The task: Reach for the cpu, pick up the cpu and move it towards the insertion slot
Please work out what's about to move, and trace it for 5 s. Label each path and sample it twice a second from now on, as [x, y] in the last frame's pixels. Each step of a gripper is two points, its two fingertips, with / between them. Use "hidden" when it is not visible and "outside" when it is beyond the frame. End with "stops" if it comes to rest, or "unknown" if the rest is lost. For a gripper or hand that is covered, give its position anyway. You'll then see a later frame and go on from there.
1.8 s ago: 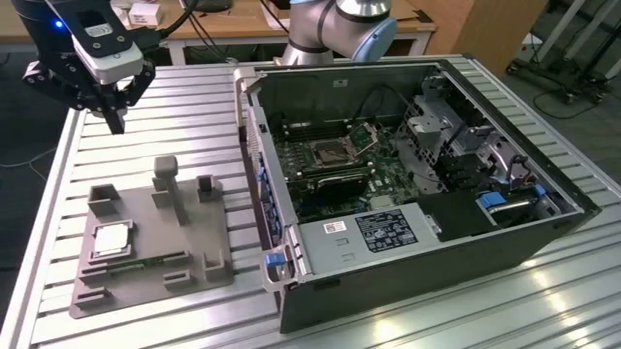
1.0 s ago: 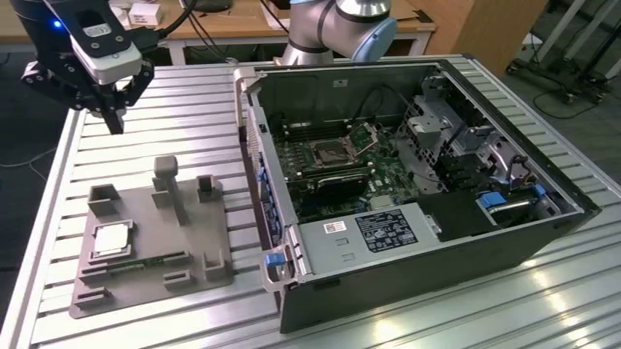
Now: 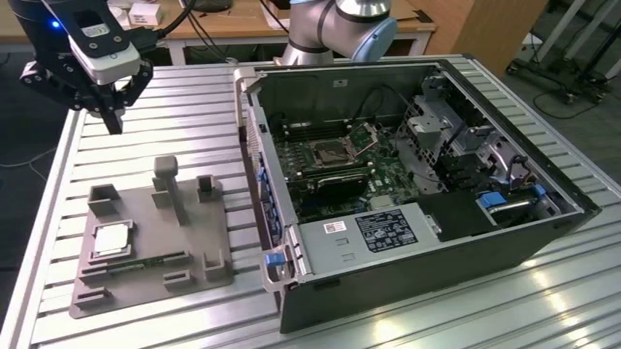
gripper: [149, 170]/[149, 170] [147, 170]/[147, 170] [136, 172]/[136, 172] [128, 176]/[127, 176] [122, 183]/[121, 183] [115, 192]/[115, 192] [113, 194]/[113, 195] [113, 194]/[113, 195] [113, 194]/[113, 195] [120, 194]/[106, 196] [128, 194]/[97, 198]

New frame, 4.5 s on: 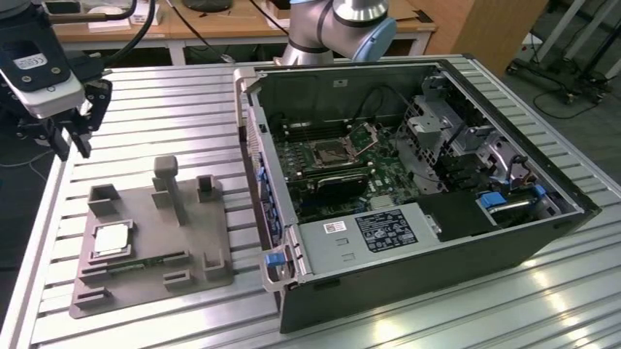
gripper: [120, 194]/[106, 196] [128, 194]/[97, 198] [129, 198]/[93, 204] [130, 203]/[94, 209] [132, 209]/[94, 215] [137, 211]/[92, 219] [138, 215]/[94, 223] [140, 219]/[96, 227] stops

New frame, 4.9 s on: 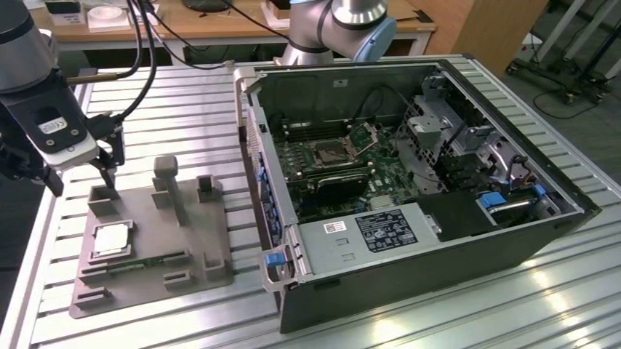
gripper: [140, 220]/[96, 228] [140, 221]/[97, 229] [140, 221]/[97, 229] [140, 221]/[97, 229] [141, 224]/[98, 232] [142, 228]/[99, 236] [144, 233]/[101, 240] [145, 237]/[103, 245] [147, 244]/[105, 252] [148, 249]/[107, 257] [149, 253]/[108, 261]

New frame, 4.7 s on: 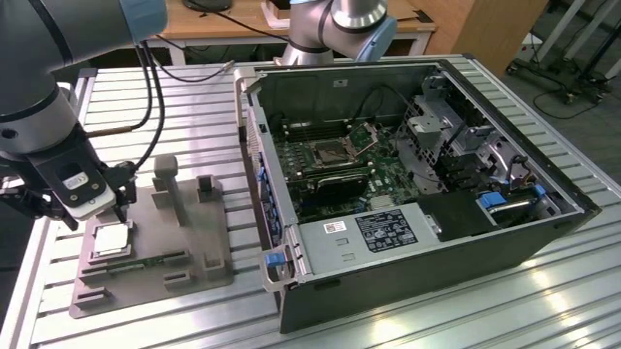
gripper: [148, 250]/[107, 259] [150, 255]/[109, 263] [151, 258]/[111, 266] [152, 261]/[113, 269] [153, 262]/[114, 270] [156, 262]/[112, 271] [157, 264]/[113, 274] [157, 265]/[114, 274] [157, 265]/[114, 274] [155, 266]/[117, 274] [153, 267]/[120, 274]

